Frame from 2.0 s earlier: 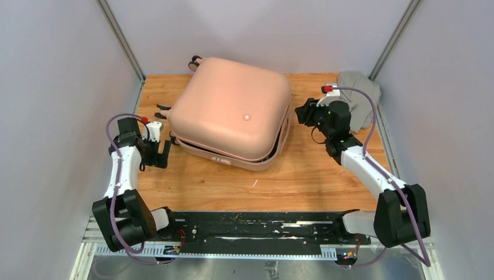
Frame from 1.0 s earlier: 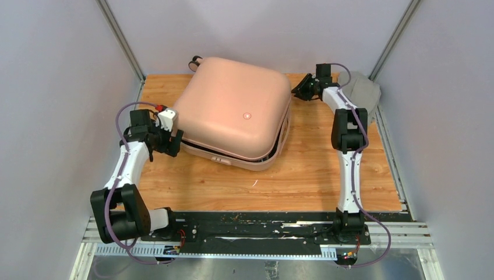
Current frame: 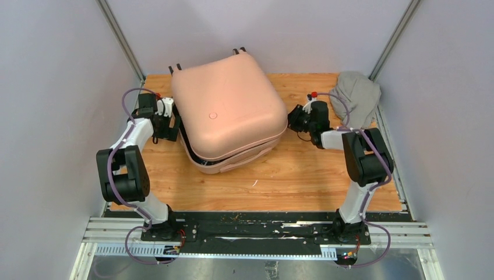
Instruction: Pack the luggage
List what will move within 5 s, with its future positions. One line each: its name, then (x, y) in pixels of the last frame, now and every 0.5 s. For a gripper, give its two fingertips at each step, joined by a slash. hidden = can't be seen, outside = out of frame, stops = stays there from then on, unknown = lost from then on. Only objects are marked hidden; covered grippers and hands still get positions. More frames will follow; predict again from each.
pink hard-shell suitcase: (228, 111) (229, 113) (229, 114) (228, 115) (225, 116) (224, 117) (222, 117) (219, 117) (216, 117) stops
robot's left gripper: (156, 134)/(177, 138) (152, 130)/(173, 136) (149, 140)/(171, 143) (157, 129)/(177, 129) (159, 114)/(179, 116) (141, 127)/(162, 130) (149, 146)/(169, 152) (141, 146)/(163, 151) (141, 148)/(161, 155) (163, 164)/(175, 181) (184, 168)/(187, 185)
robot's right gripper: (278, 121)/(279, 122) (288, 133)/(290, 134) (291, 112)/(293, 114) (275, 115)/(277, 115) (273, 128)/(276, 128) (281, 147)/(289, 147) (265, 150)/(272, 148) (257, 157)/(265, 151) (259, 163)/(271, 153) (256, 154)/(263, 146) (255, 154)/(260, 147)

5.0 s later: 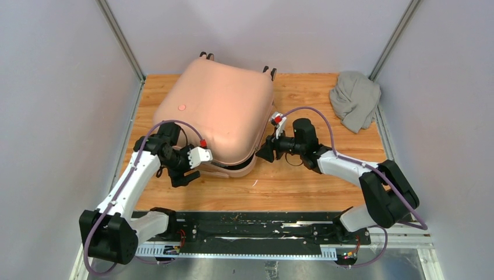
robot's left gripper: (184, 167)/(188, 185) (186, 162)/(186, 180) (192, 161)/(189, 179) (195, 164)/(192, 180) (200, 166)/(196, 178) (201, 164)/(198, 174) (201, 164)/(200, 169) (201, 168)/(200, 169) (202, 168)/(202, 170) (207, 170)/(207, 171) (204, 139)/(205, 157)
robot's right gripper: (255, 154)/(260, 147) (261, 160)/(266, 154) (259, 157)/(264, 151) (256, 153)/(259, 147) (256, 153)/(259, 147) (257, 151)/(260, 147) (259, 150)/(259, 150) (261, 151)/(261, 151) (258, 158)/(258, 158) (249, 182)/(249, 181) (275, 139)/(283, 136)

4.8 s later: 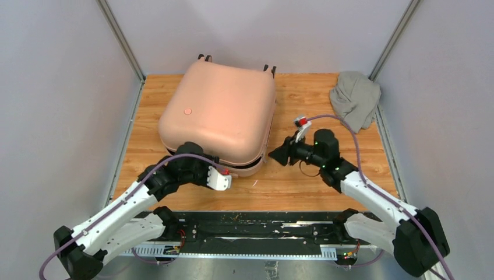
robot's left gripper: (209, 156)/(207, 171) (166, 116)/(175, 130) (136, 111)/(150, 117) (144, 122)/(157, 125) (154, 134)/(166, 137) (157, 141)/(169, 144) (150, 126)/(164, 134) (182, 148)/(187, 165) (197, 174)/(190, 187) (200, 174)/(196, 182) (197, 168)/(196, 173)
robot's right gripper: (268, 154)/(274, 150) (283, 135)/(291, 135) (283, 139)/(291, 140) (284, 131)/(291, 133) (271, 110)/(277, 111) (278, 115)/(287, 117) (285, 143)/(297, 145) (262, 148)/(272, 147) (267, 159)/(276, 155) (263, 157)/(269, 150) (263, 152)/(269, 144)

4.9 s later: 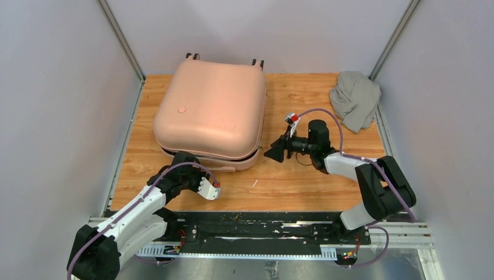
robot's left gripper: (198, 169)/(196, 174) (197, 167)/(196, 171) (197, 167)/(196, 171) (198, 167)/(197, 171) (201, 168)/(200, 171) (204, 169)/(204, 170) (207, 165)/(206, 171) (199, 134)/(202, 149) (143, 126)/(157, 136) (148, 142)/(163, 142) (151, 142)/(164, 138)
robot's right gripper: (264, 153)/(270, 146) (259, 151)/(262, 143) (259, 149)/(260, 146) (258, 150)/(258, 150) (258, 151)/(258, 151) (252, 161)/(252, 161) (252, 175)/(254, 172) (258, 162)/(266, 154) stops

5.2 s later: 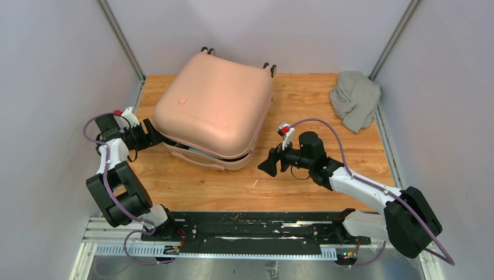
robot's left gripper: (153, 142)/(165, 138) (156, 141)/(167, 137) (162, 140)/(172, 137) (162, 137)/(172, 134) (164, 138)/(173, 135) (164, 139)/(173, 137) (165, 140)/(173, 140) (167, 143)/(174, 143) (165, 134)/(172, 136) (157, 134)/(165, 135) (156, 136)/(165, 136)
robot's right gripper: (258, 166)/(268, 156) (258, 166)/(268, 156) (257, 163)/(266, 152) (252, 159)/(261, 149) (252, 156)/(255, 152) (254, 155)/(254, 155) (253, 158)/(253, 158) (248, 166)/(251, 163) (265, 156)/(273, 151) stops

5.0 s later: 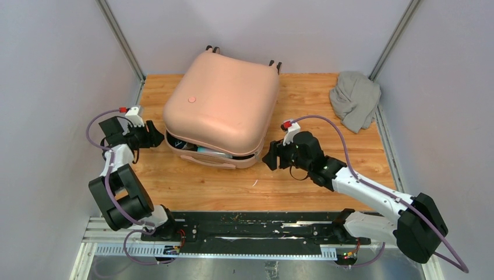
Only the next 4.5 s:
pink hard-shell suitcase: (222, 110) (232, 108) (237, 109) stops
robot's left gripper: (156, 136)/(166, 136) (175, 142)/(185, 145) (173, 126)/(185, 137) (185, 127)/(193, 148) (202, 129)/(202, 148) (208, 123)/(206, 143) (211, 124)/(208, 144) (211, 127)/(206, 146) (211, 134)/(205, 154) (209, 125)/(206, 142)
robot's right gripper: (263, 158)/(275, 153) (266, 150)/(279, 146) (280, 144)/(294, 142) (289, 147)/(303, 144) (287, 146)/(299, 143) (288, 143)/(300, 141) stops

